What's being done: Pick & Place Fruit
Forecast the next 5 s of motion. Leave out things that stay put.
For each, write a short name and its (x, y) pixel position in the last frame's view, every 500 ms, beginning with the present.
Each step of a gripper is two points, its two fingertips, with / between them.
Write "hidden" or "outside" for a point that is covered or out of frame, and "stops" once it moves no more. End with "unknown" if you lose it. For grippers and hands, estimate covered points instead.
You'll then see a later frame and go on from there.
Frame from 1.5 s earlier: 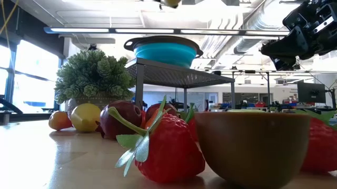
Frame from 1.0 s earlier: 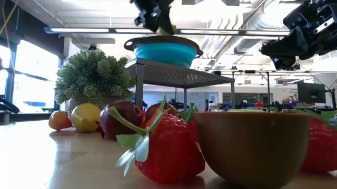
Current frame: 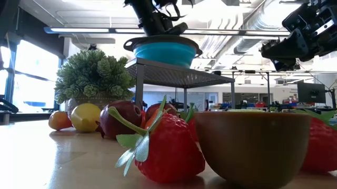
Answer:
robot's left gripper: (162, 63)/(172, 60) (162, 62)/(173, 59) (164, 60)/(176, 57) (165, 57)/(177, 53) (167, 34)/(178, 27) (169, 36)/(180, 30) (173, 14)/(180, 5) outside outside (160, 12)/outside (159, 13)/outside
robot's right gripper: (262, 55)/(262, 55) (263, 58)/(263, 58) (263, 58)/(263, 58) (263, 60)/(263, 60) (263, 60)/(263, 60) (262, 60)/(262, 60) (260, 61)/(260, 61) stops

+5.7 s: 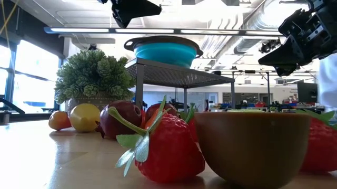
robot's left gripper: (159, 13)/outside (159, 14)/outside (161, 10)/outside (163, 9)/outside (165, 3)/outside (161, 10)/outside outside (143, 8)/outside (117, 56)/(121, 54) (133, 60)/(133, 60) (112, 76)/(112, 76)
robot's right gripper: (259, 62)/(259, 62) (261, 63)/(261, 63) (267, 65)/(267, 65) (268, 64)/(268, 65) (265, 60)/(265, 60) (266, 60)/(266, 60) stops

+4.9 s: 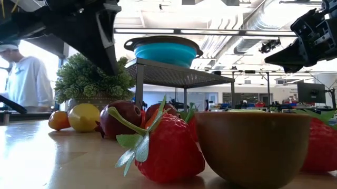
dark red pomegranate: (121, 120) (121, 120) (121, 120) (121, 120) (113, 120) (112, 120) stops
robot's left gripper: (116, 74)/(116, 74) (102, 84)/(107, 83) (99, 94)/(129, 90) (103, 98)/(136, 93) (104, 110)/(136, 107) (110, 108)/(139, 105) (115, 109)/(132, 107) (119, 108)/(128, 107) (124, 108)/(124, 108) (135, 94)/(135, 94) (119, 93)/(122, 93)

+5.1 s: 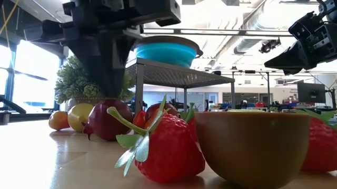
red-orange pear: hidden hidden hidden hidden hidden hidden hidden (130, 107) (160, 48) (176, 11) hidden
robot's left gripper: (114, 95)/(119, 94) (111, 93)/(128, 93) (118, 93)/(134, 92) (115, 100)/(131, 99) (115, 101)/(131, 100) (120, 101)/(127, 100) (123, 101)/(124, 101) (127, 94)/(127, 94) (151, 31)/(151, 31) outside (167, 4)/(167, 4)

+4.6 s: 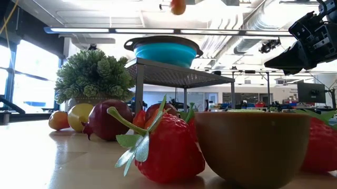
robot's left gripper: outside (163, 9)/(163, 9) (153, 30)/(153, 30) (155, 45)/(155, 45) (154, 45)/(155, 45) (152, 45)/(157, 45) (164, 38)/(168, 37) (210, 2)/outside outside outside outside

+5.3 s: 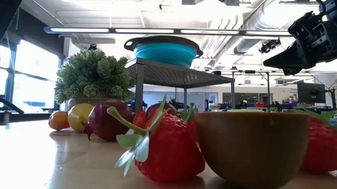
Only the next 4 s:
robot's left gripper: outside (249, 14)/(248, 10) (220, 13)/(218, 9) (162, 1)/outside outside outside (50, 9)/outside (2, 0)/outside outside
robot's right gripper: (265, 64)/(265, 64) (263, 64)/(263, 64) (263, 65)/(263, 65) (261, 65)/(261, 65) (259, 62)/(259, 62) stops

